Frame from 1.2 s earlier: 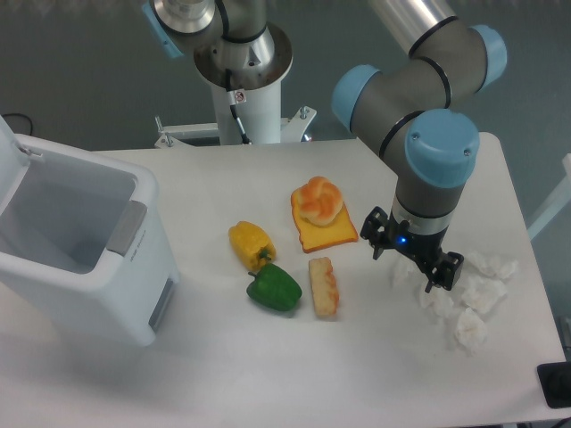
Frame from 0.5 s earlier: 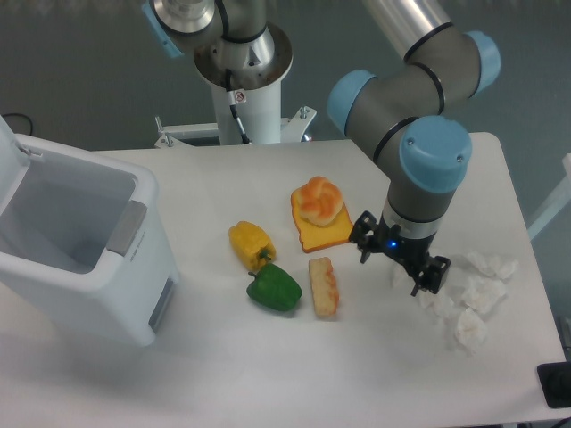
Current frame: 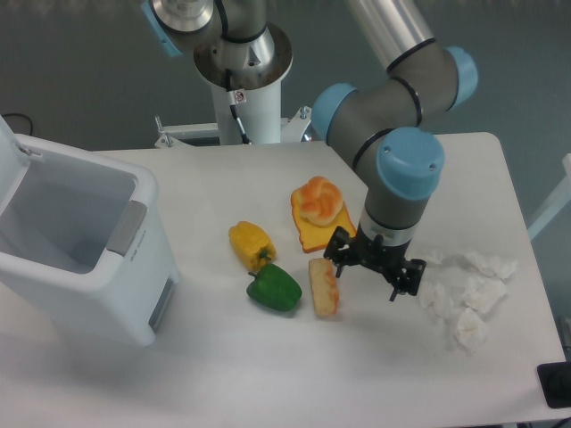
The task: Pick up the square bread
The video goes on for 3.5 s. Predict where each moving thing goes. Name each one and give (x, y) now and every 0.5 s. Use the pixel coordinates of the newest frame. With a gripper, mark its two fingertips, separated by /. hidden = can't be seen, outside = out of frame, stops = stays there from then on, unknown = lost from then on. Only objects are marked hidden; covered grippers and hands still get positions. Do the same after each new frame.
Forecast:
rectangular toasted bread piece: (324, 287) (324, 287) (324, 287) (324, 287) (324, 287) (324, 289) (332, 298) (359, 313)
gripper: (392, 295)/(343, 273) (371, 303)/(322, 284) (359, 291)/(314, 273) (353, 285)/(309, 267) (338, 280)/(296, 262) (336, 279)/(308, 269) (332, 281)/(319, 276) (367, 303)/(353, 298)

